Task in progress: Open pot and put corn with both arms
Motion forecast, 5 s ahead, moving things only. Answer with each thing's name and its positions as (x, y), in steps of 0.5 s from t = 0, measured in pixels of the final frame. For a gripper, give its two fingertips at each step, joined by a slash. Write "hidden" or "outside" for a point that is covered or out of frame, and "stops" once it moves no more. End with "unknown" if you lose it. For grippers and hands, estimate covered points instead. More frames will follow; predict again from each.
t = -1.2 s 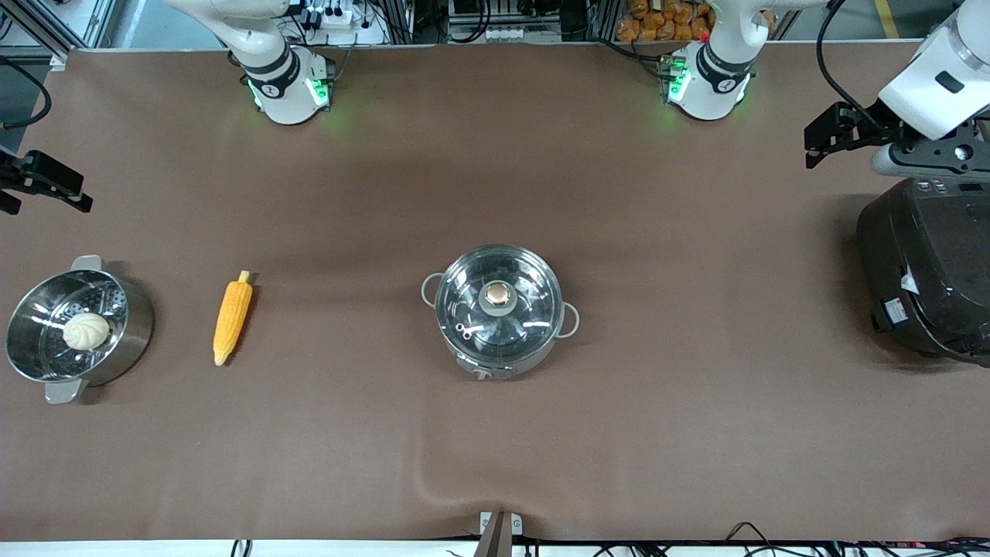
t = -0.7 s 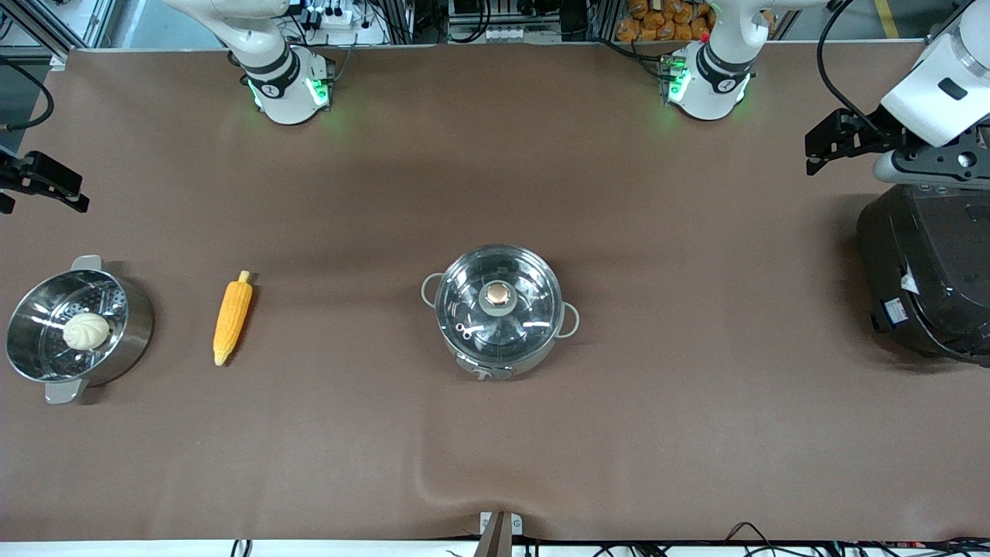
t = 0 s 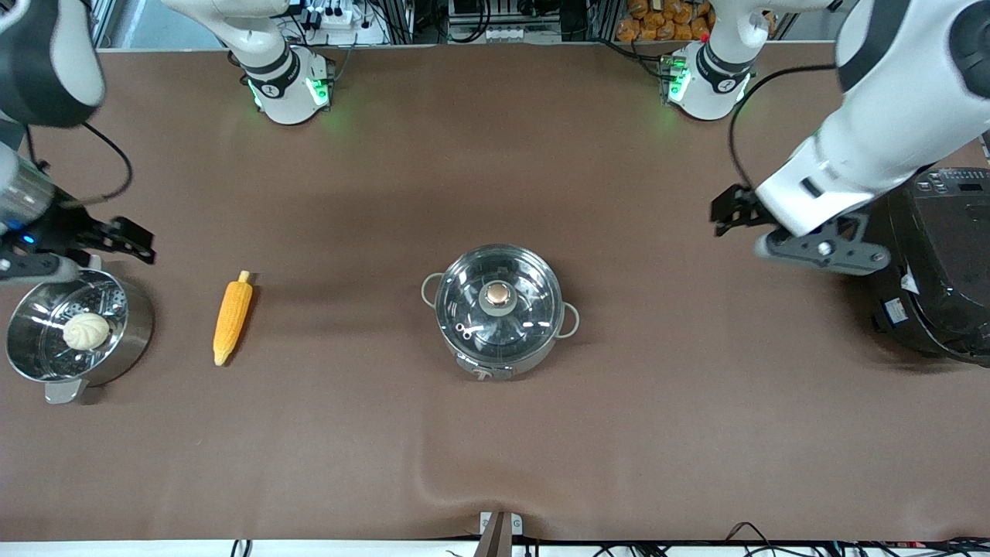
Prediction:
yellow corn cob: (232, 317) (232, 317) (232, 317) (231, 319) (229, 322) (196, 318) (197, 305) (221, 290) (330, 272) (397, 285) (464, 299)
glass pot lid with knob: (498, 302) (498, 302) (498, 302) (498, 302) (498, 302) (498, 302) (548, 318) (618, 338) (721, 354) (704, 347) (687, 340)
robot's left gripper: (720, 232)/(783, 242) (565, 281)/(619, 282) (480, 269)/(529, 275) (478, 287)/(525, 294) (472, 291)/(519, 299) (482, 297)/(507, 299) (480, 296)/(507, 297) (616, 343)/(644, 333) (719, 363)/(741, 349) (686, 344)/(706, 333) (677, 340)/(696, 330)
robot's right gripper: (91, 262)/(150, 259) (156, 310)/(205, 307) (198, 308)/(239, 311) (209, 312)/(245, 318) (222, 321)/(240, 323) (189, 319)/(206, 320) (177, 309)/(197, 308) (213, 290)/(234, 289) (332, 273)/(353, 272) (472, 266)/(491, 267) (490, 289)/(507, 292)

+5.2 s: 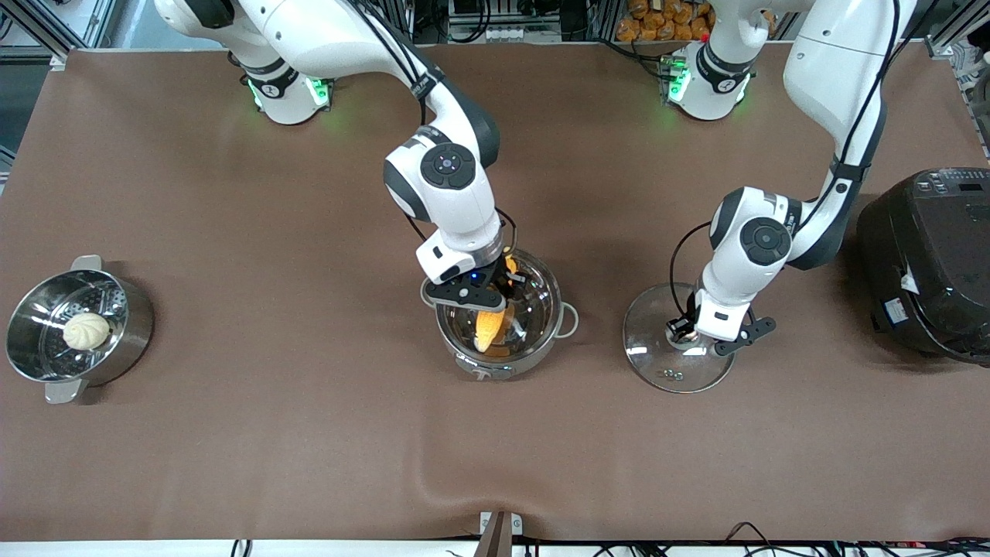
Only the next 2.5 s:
robot's left gripper: (676, 340)/(696, 329) (700, 354)/(739, 337) (753, 315)/(805, 299) (811, 238)/(876, 233) (824, 176)/(894, 182) (829, 169)/(901, 178)
robot's right gripper: (486, 301)/(505, 304) (472, 302)/(515, 309) (367, 300)/(419, 310) (174, 283)/(236, 289) (15, 242)/(85, 243) (12, 216)/(78, 219)

